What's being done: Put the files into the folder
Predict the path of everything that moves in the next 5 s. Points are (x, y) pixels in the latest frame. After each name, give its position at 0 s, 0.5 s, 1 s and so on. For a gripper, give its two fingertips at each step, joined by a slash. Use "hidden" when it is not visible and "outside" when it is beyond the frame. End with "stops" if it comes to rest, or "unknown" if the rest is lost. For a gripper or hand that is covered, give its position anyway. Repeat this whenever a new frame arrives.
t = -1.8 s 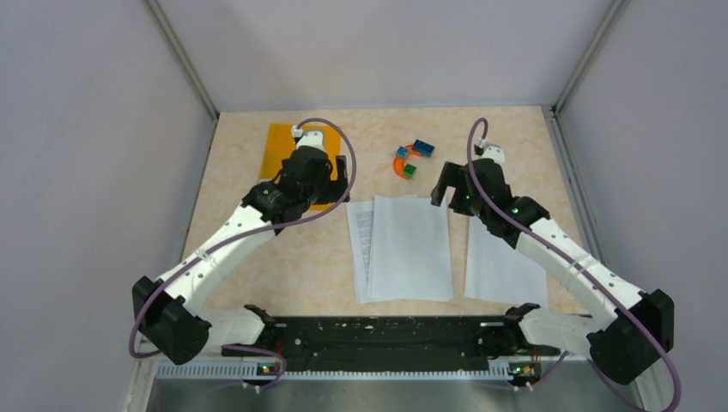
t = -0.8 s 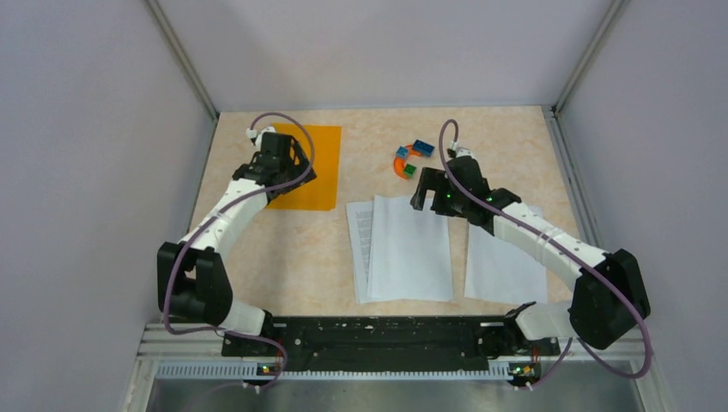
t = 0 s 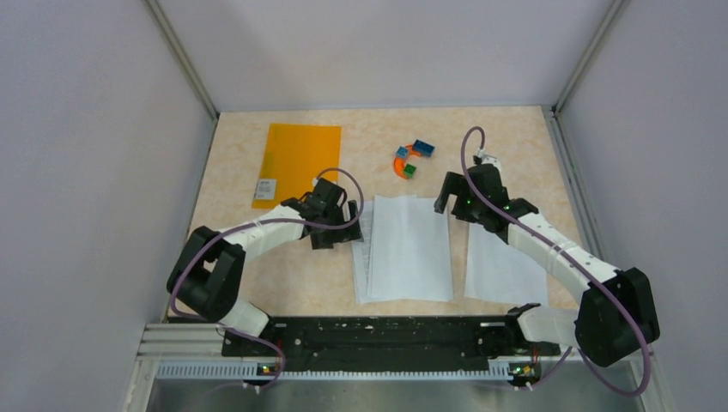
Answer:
orange folder: (299, 166) (299, 166) (299, 166) (299, 166) (299, 166) (299, 166) (304, 168) (319, 183) (328, 197) (331, 207) (330, 206)
printed paper sheet: (391, 250) (394, 250) (410, 249) (425, 249) stops
blank white paper sheet: (411, 248) (411, 248) (428, 250) (442, 250) stops
robot's left gripper: (333, 245)/(361, 239) (347, 245)/(374, 239) (368, 241)/(395, 236) (377, 235)/(405, 230) (258, 157)/(282, 139) (245, 177)/(267, 160) (262, 175)/(282, 159) (282, 200)/(303, 185) (294, 227)/(314, 212) stops
robot's right gripper: (437, 204)/(467, 212) (439, 215)/(470, 223) (452, 216)/(482, 227) (451, 210)/(480, 221) (370, 170)/(398, 175) (331, 162)/(356, 166) (320, 164)/(344, 169) (330, 172)/(354, 175) (342, 192)/(366, 194) (341, 203)/(364, 205) (328, 211)/(350, 214)

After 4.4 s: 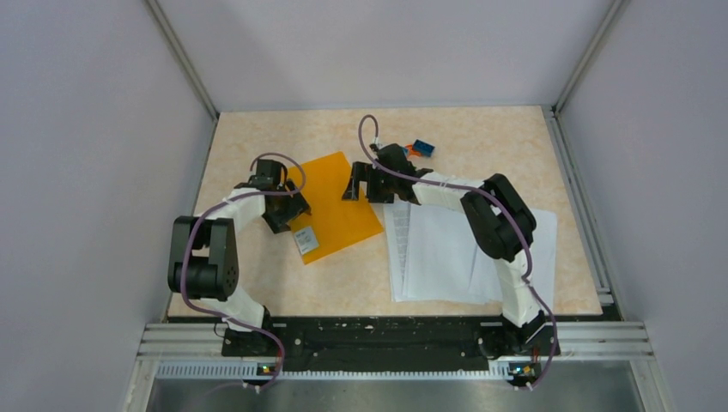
robot's left gripper: (292, 228)/(310, 214) (297, 227)/(316, 213) (269, 149)/(291, 135) (284, 160)/(300, 150) (287, 163)/(297, 156) (286, 168)/(293, 163) (282, 173)/(285, 171) (273, 178)/(274, 178) stops
robot's right gripper: (341, 199)/(365, 201) (324, 211)/(344, 215) (343, 232)/(368, 237) (315, 238)/(336, 249) (313, 247)/(332, 262) (314, 243)/(331, 259) (316, 239)/(332, 256) stops

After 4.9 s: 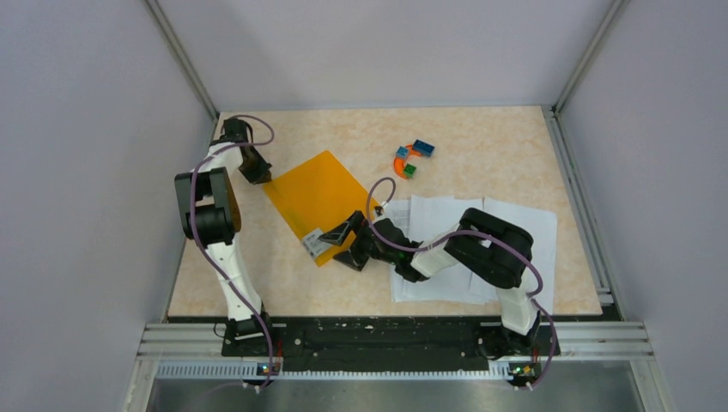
orange folder: (323, 207) (323, 207) (323, 207) (323, 207) (321, 205) (318, 200) (314, 192) (315, 192) (315, 193) (304, 184) (296, 154)
robot's left gripper: (270, 181)/(271, 181) (271, 181)/(271, 181) (271, 181)/(271, 181) (271, 181)/(271, 181) (269, 182)/(269, 182) (267, 182)/(267, 182) (252, 183)/(267, 168) (236, 161)/(252, 137) (253, 174)/(271, 152) (254, 179)/(254, 179) (260, 141)/(260, 141)
robot's right gripper: (320, 236)/(333, 254) (319, 236)/(332, 254) (319, 237)/(332, 255) (320, 236)/(331, 253) (326, 243)/(331, 247) (331, 243)/(331, 243) (319, 239)/(319, 239) (313, 238)/(313, 238) (310, 244)/(310, 244) (302, 258)/(320, 233) (313, 210)/(341, 184)

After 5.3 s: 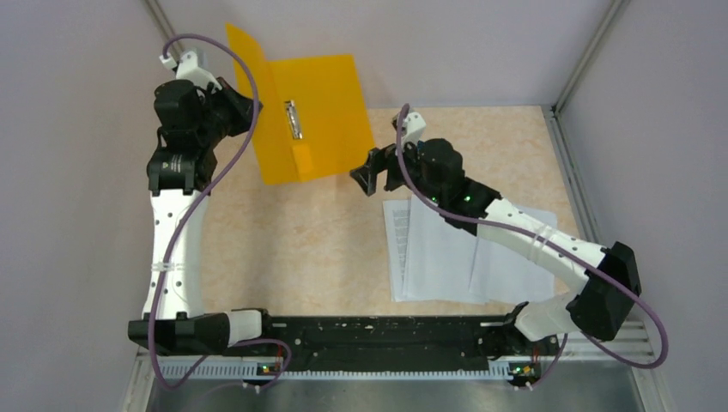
orange folder: (300, 114) (344, 105) (349, 131) (346, 197) (324, 221) (328, 230) (332, 231) (336, 231) (335, 231) (330, 238) (330, 239)
robot's left gripper: (260, 103)/(260, 103) (279, 94)/(279, 94) (291, 115)/(291, 115) (245, 157)/(268, 142) (278, 181)/(287, 175) (306, 224)/(306, 224) (310, 232)/(310, 232) (314, 222)/(314, 222) (307, 226)/(308, 225) (292, 252)/(292, 252) (295, 249)/(295, 249)
robot's right gripper: (352, 171)/(380, 157) (412, 139)/(433, 139) (412, 156)/(414, 157) (390, 198)/(390, 198) (368, 211)/(368, 211) (386, 230)/(394, 231) (400, 209)/(423, 210) (356, 219)/(378, 213) (343, 238)/(368, 230) stops

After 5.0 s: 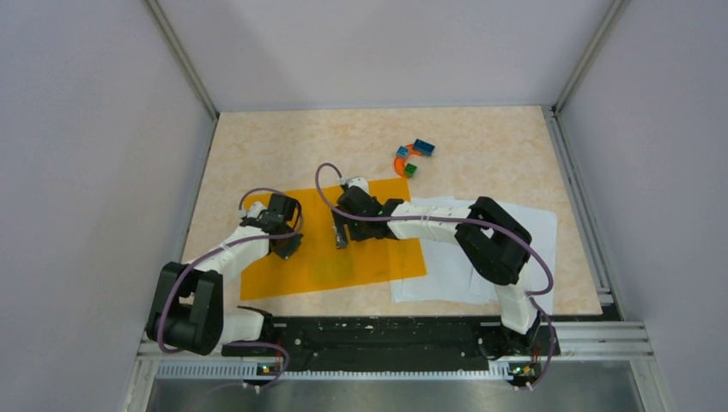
robot's right gripper: (341, 238)/(365, 231) (338, 243)/(361, 235) (338, 244)/(360, 236) (341, 244)/(361, 238) (341, 243)/(360, 237) (340, 243)/(359, 238) (337, 243)/(357, 237) (339, 243)/(356, 237) (339, 249)/(357, 242) (339, 251)/(352, 246) (338, 246)/(344, 245)

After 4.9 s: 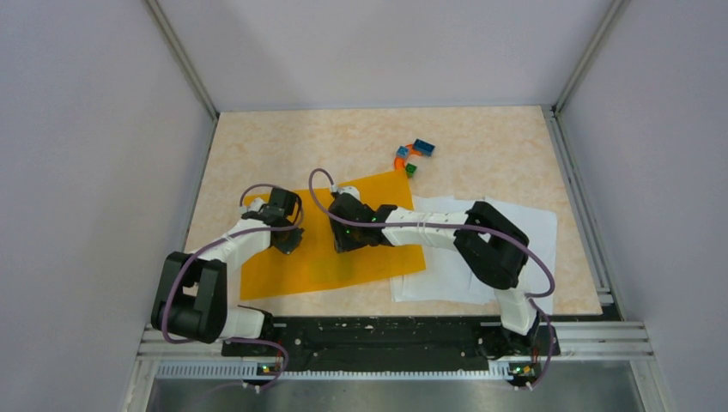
robot's right gripper: (337, 247)/(346, 244) (338, 246)/(343, 245) (339, 243)/(341, 243) (342, 244)/(345, 243) (340, 241)/(345, 240) (336, 237)/(340, 236) (337, 239)/(340, 238) (338, 239)/(340, 239) (341, 239)/(342, 238) (342, 237)/(343, 237) (336, 227)/(344, 225)

